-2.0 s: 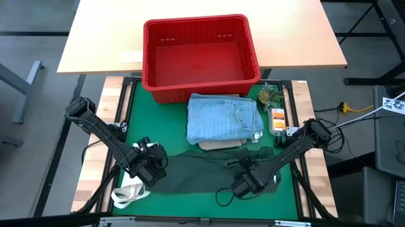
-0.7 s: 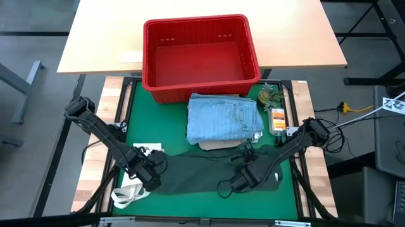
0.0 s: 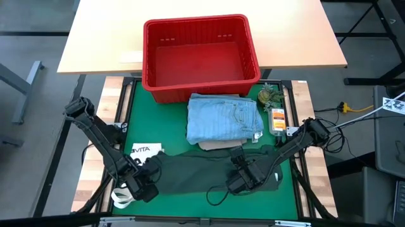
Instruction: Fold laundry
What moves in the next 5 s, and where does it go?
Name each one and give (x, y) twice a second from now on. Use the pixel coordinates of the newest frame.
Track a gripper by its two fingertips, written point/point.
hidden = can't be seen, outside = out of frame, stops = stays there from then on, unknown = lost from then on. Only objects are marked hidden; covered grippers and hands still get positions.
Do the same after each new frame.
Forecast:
dark green trousers: (216, 171) (216, 171) (216, 171) (216, 171) (216, 171) (214, 171) (215, 171) (216, 170) (218, 170) (224, 170) (230, 170)
left gripper: (146, 165)/(158, 165) (147, 162)/(157, 166) (150, 162)/(158, 167) (154, 161)/(161, 168) (159, 164)/(162, 168) (156, 165)/(158, 168) (160, 163)/(162, 166) (165, 160)/(168, 163) (174, 158)/(176, 161) (194, 158)/(196, 161) (210, 161)/(212, 165)
right gripper: (232, 161)/(242, 154) (232, 161)/(242, 154) (232, 161)/(242, 154) (232, 161)/(242, 154) (231, 161)/(242, 154) (230, 161)/(242, 154) (234, 163)/(245, 157) (239, 166)/(250, 160) (244, 168)/(253, 162) stops

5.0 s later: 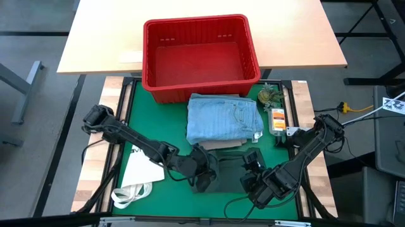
left gripper: (210, 161)/(212, 165) (225, 162)/(227, 165) (229, 164)/(231, 167) (236, 164)/(236, 169) (240, 159)/(239, 169) (226, 158)/(224, 172) (205, 165)/(209, 175) (201, 172)/(207, 180) (201, 177)/(208, 183) stops
right gripper: (244, 168)/(253, 162) (244, 168)/(253, 162) (244, 168)/(253, 162) (244, 168)/(253, 162) (244, 168)/(253, 162) (243, 168)/(253, 162) (244, 170)/(251, 161) (248, 175)/(251, 163) (247, 177)/(250, 166) (246, 180)/(248, 170) (246, 181)/(247, 173)

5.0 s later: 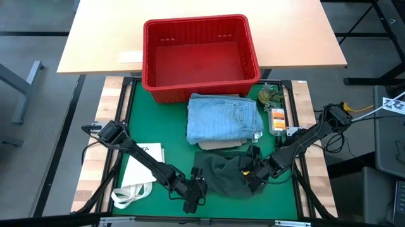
left gripper: (201, 180)/(208, 186) (202, 181)/(207, 186) (203, 182)/(207, 186) (204, 183)/(206, 186) (204, 183)/(206, 185) (208, 175)/(210, 177) (211, 169)/(213, 172) (213, 164)/(215, 167) (213, 163)/(215, 165) (213, 161)/(215, 164) (211, 157)/(214, 160)
right gripper: (246, 181)/(247, 173) (248, 179)/(249, 174) (250, 178)/(251, 174) (253, 176)/(255, 173) (254, 176)/(256, 173) (256, 175)/(258, 172) (255, 173)/(257, 169) (253, 170)/(255, 167) (249, 165)/(251, 162) (247, 163)/(250, 160) (249, 161)/(251, 158)

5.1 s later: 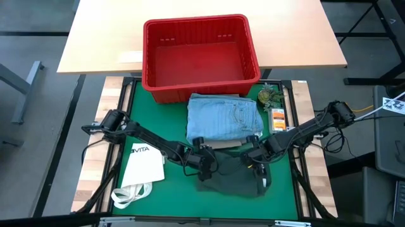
left gripper: (211, 156)/(213, 159) (209, 156)/(212, 159) (209, 156)/(212, 159) (207, 155)/(214, 160) (206, 154)/(215, 160) (200, 164)/(209, 170) (199, 172)/(208, 178) (198, 176)/(208, 182) (198, 179)/(208, 184) (200, 180)/(208, 185) (203, 181)/(205, 184)
right gripper: (249, 161)/(252, 158) (253, 160)/(256, 156) (253, 160)/(256, 156) (251, 161)/(256, 154) (252, 161)/(257, 153) (257, 177)/(263, 168) (258, 183)/(267, 176) (258, 186)/(268, 180) (259, 186)/(268, 180) (262, 185)/(268, 180) (268, 182)/(270, 180)

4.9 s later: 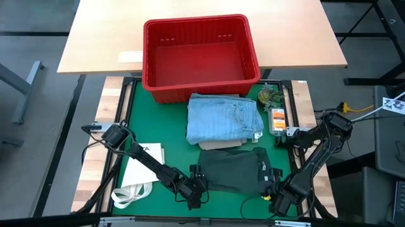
dark green trousers: (235, 171) (232, 172) (232, 172) (232, 172) (233, 172) (233, 172) (234, 172) (234, 173) (235, 173) (232, 176) (229, 180)
left gripper: (203, 181)/(206, 183) (201, 182)/(203, 185) (198, 180)/(206, 185) (209, 165)/(219, 170) (213, 158)/(222, 162) (213, 154)/(221, 158) (210, 161)/(218, 165) (208, 169)/(216, 174) (205, 177)/(213, 182) (204, 184)/(208, 187) (200, 187)/(204, 190)
right gripper: (268, 182)/(270, 180) (268, 183)/(270, 180) (266, 185)/(273, 179) (255, 172)/(263, 165) (251, 165)/(259, 158) (252, 163)/(260, 157) (250, 168)/(258, 162) (247, 175)/(255, 169) (244, 182)/(252, 177) (244, 188)/(248, 185) (242, 191)/(247, 188)

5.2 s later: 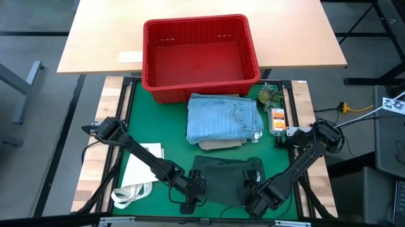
left gripper: (197, 187)/(203, 190) (192, 182)/(199, 187) (187, 177)/(195, 183) (184, 170)/(191, 178) (181, 169)/(189, 178) (185, 169)/(191, 179) (189, 169)/(192, 180) (193, 168)/(192, 179) (196, 168)/(192, 178) (197, 170)/(194, 178) (197, 173)/(195, 177)
right gripper: (241, 192)/(247, 188) (243, 190)/(251, 186) (245, 189)/(254, 183) (261, 189)/(268, 178) (272, 191)/(274, 177) (265, 189)/(267, 175) (259, 187)/(261, 174) (258, 187)/(260, 174) (256, 187)/(258, 175) (253, 183)/(254, 176) (250, 180)/(251, 177)

